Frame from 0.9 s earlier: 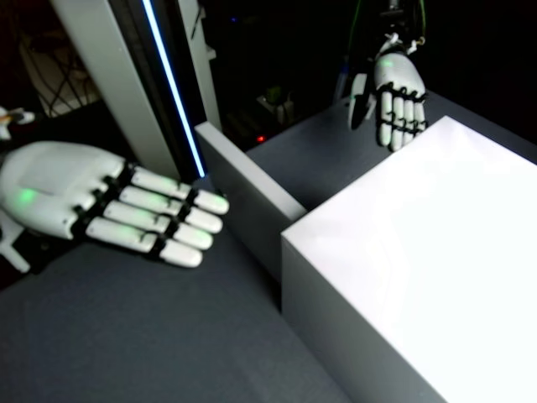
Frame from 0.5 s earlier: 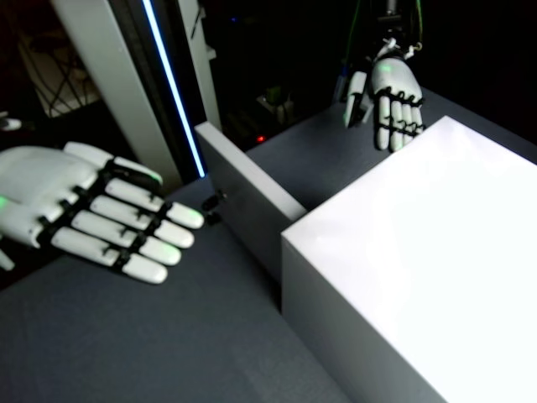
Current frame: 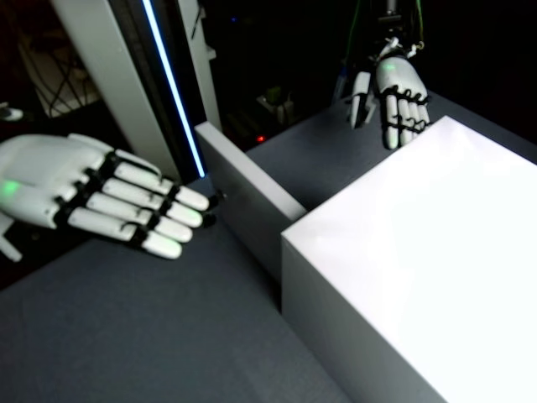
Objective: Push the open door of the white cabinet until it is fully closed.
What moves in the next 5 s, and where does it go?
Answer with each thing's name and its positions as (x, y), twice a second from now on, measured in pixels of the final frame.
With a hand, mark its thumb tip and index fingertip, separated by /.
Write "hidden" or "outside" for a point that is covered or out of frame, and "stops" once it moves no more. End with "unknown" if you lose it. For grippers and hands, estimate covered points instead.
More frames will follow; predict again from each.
white cabinet door: (251, 204) (251, 204) (254, 203) (271, 197) (291, 196) (311, 196) (331, 196) hidden hidden hidden hidden
left robot hand: (160, 175)/(207, 204) (167, 162)/(216, 194) (183, 160)/(234, 191) (203, 156)/(255, 180) (228, 156)/(278, 172) (255, 157)/(302, 165) (282, 158)/(326, 158) (295, 161)/(344, 160) (297, 152)/(349, 151) (285, 130)/(333, 120) (254, 118)/(315, 112)
right robot hand: (354, 127)/(392, 148) (358, 128)/(400, 146) (361, 128)/(405, 145) (364, 126)/(409, 143) (367, 123)/(415, 138) (370, 120)/(422, 133) (372, 117)/(428, 128) (375, 115)/(432, 124) (377, 113)/(433, 122) (376, 111)/(433, 120) (378, 105)/(435, 112)

